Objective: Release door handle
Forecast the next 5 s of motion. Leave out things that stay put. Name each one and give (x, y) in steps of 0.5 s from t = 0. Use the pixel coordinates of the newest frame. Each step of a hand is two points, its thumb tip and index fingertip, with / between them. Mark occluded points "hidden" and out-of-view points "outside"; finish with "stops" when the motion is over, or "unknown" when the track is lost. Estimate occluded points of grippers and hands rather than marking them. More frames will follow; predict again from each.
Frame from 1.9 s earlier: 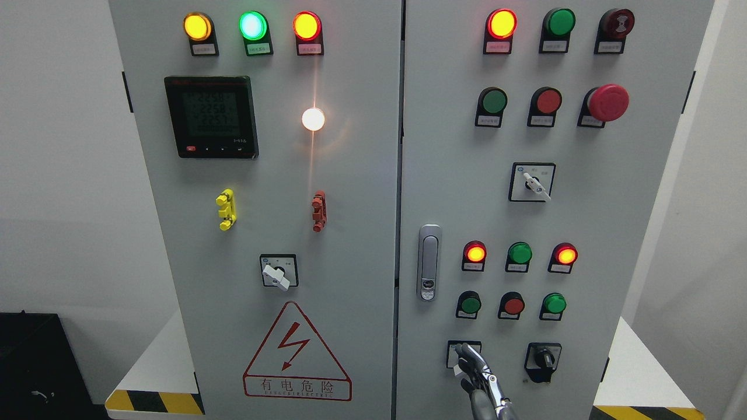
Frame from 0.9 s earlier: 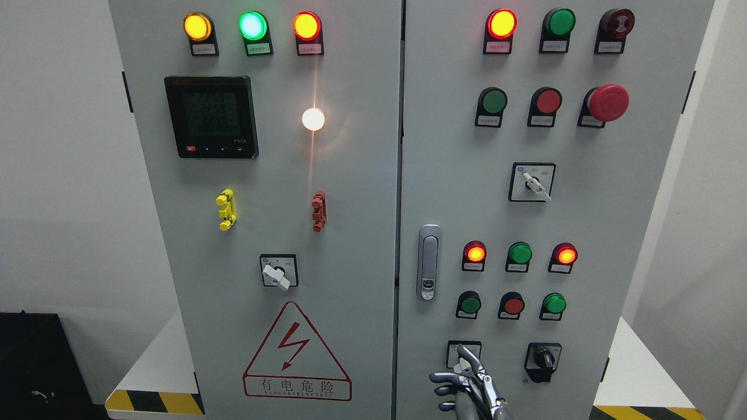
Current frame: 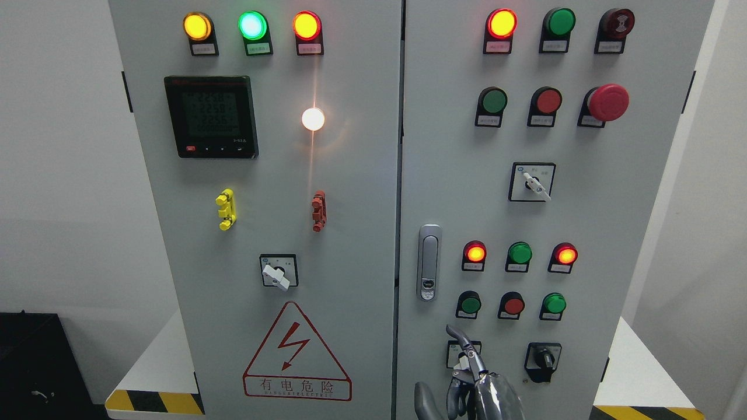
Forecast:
grey robot hand: (420, 385)/(448, 328) (419, 371)/(451, 310) (413, 367)/(441, 305) (411, 365)/(434, 299) (411, 362)/(431, 295) (411, 356)/(431, 291) (414, 348)/(434, 284) (418, 345)/(438, 282) (416, 346)/(437, 283) (412, 346)/(432, 282) (407, 346)/(427, 283)

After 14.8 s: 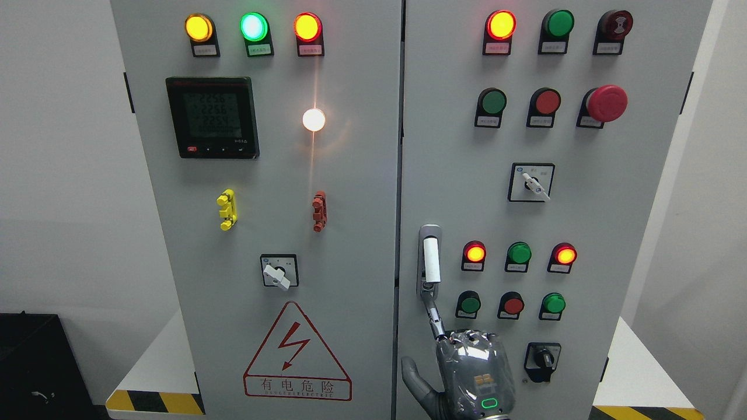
grey robot hand: (406, 359)/(426, 293) (406, 359)/(426, 293) (406, 355)/(427, 292) (406, 352)/(428, 294) (407, 353)/(428, 307) (409, 352)/(436, 325) (411, 346)/(445, 337) (412, 336)/(450, 332) (412, 316)/(451, 311) (413, 299)/(451, 295) (413, 284)/(452, 280)

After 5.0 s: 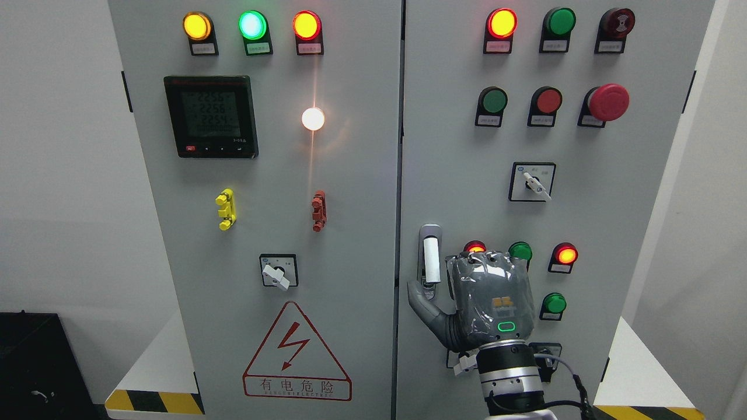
grey robot hand: (413, 284)/(452, 280) (414, 281)/(452, 278) (418, 278)/(454, 276) (419, 278)/(455, 277) (421, 278)/(456, 277) (422, 277)/(457, 278) (423, 275)/(458, 278) (425, 275)/(459, 278) (427, 274)/(461, 278) (429, 273)/(463, 277) (432, 272)/(465, 276)

